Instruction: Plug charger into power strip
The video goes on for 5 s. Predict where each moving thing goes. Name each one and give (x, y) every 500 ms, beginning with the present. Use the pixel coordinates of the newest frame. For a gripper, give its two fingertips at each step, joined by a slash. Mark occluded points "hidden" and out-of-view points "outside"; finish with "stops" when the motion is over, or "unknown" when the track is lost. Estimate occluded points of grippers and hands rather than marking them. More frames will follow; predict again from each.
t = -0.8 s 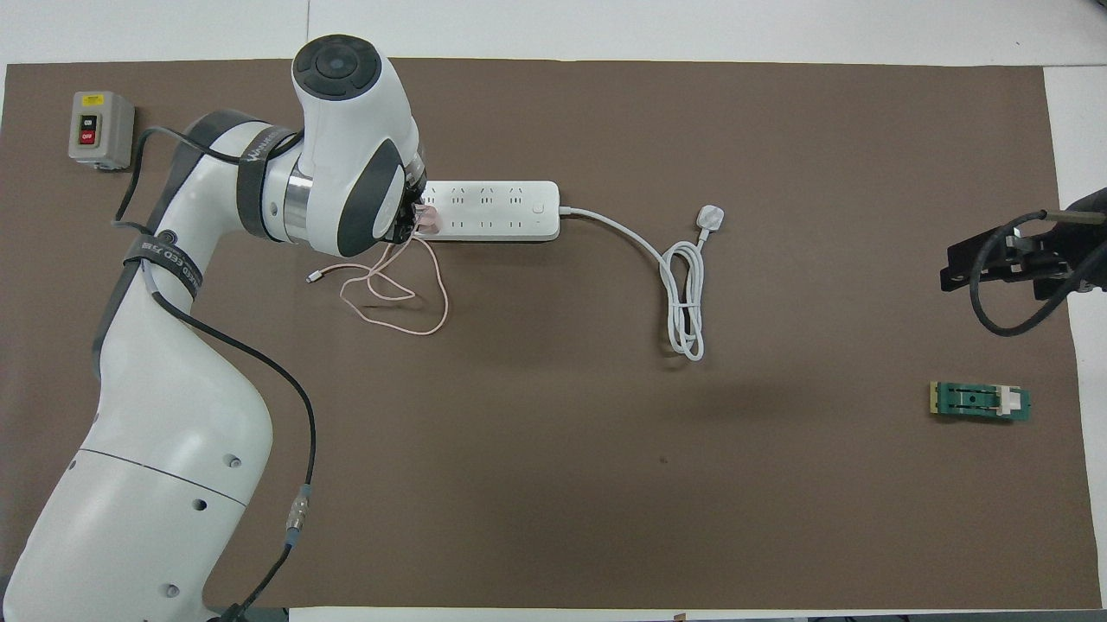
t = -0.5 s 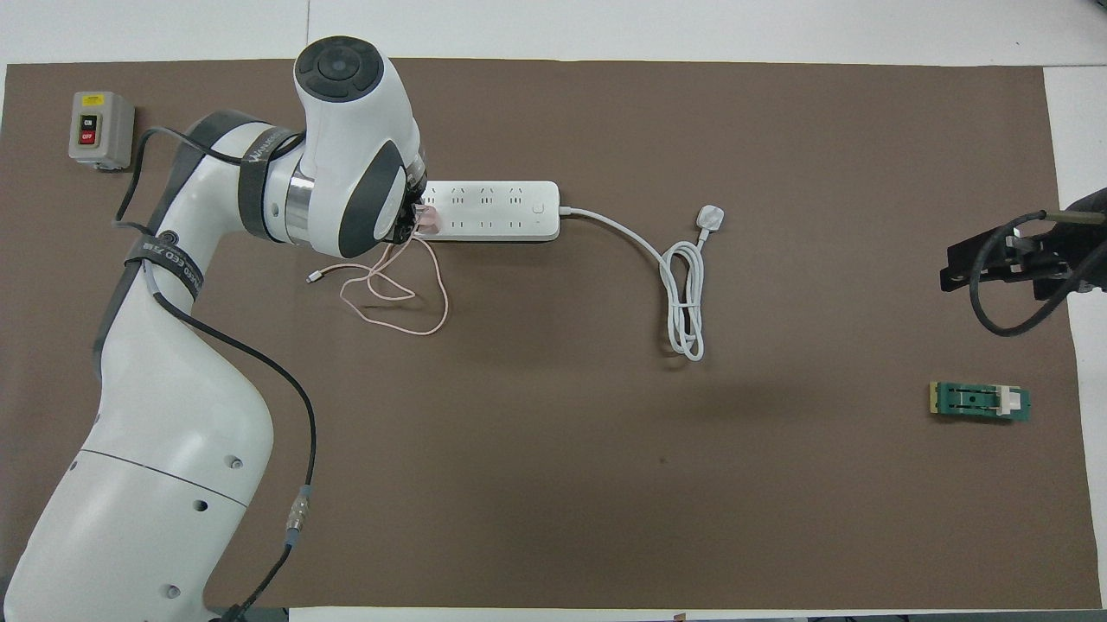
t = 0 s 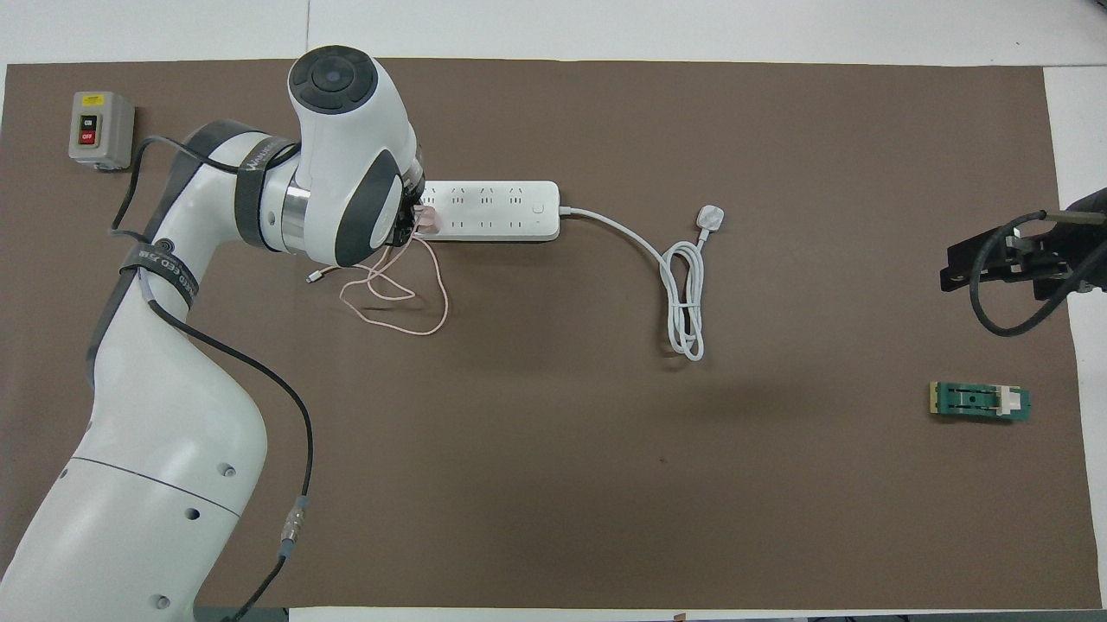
robot's left gripper: (414, 205)/(410, 225) (414, 205)/(409, 226) (413, 205)/(408, 225) (414, 204)/(409, 224) (415, 205)/(411, 224) (415, 205)/(411, 225) (417, 191)/(408, 237) (418, 183)/(407, 241) (322, 123)/(303, 193) (305, 131)/(269, 197) (197, 149)/(125, 195)

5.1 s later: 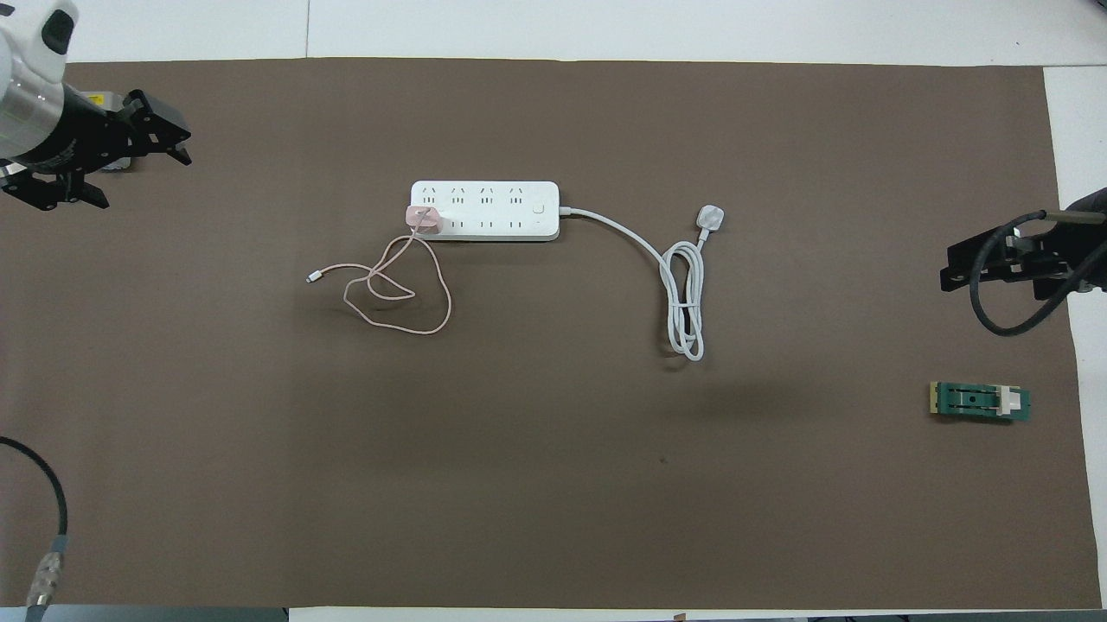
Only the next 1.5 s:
robot's left gripper: (170, 159)/(91, 197) (126, 202)/(34, 217) (116, 295)/(18, 305) (137, 299)/(43, 307)

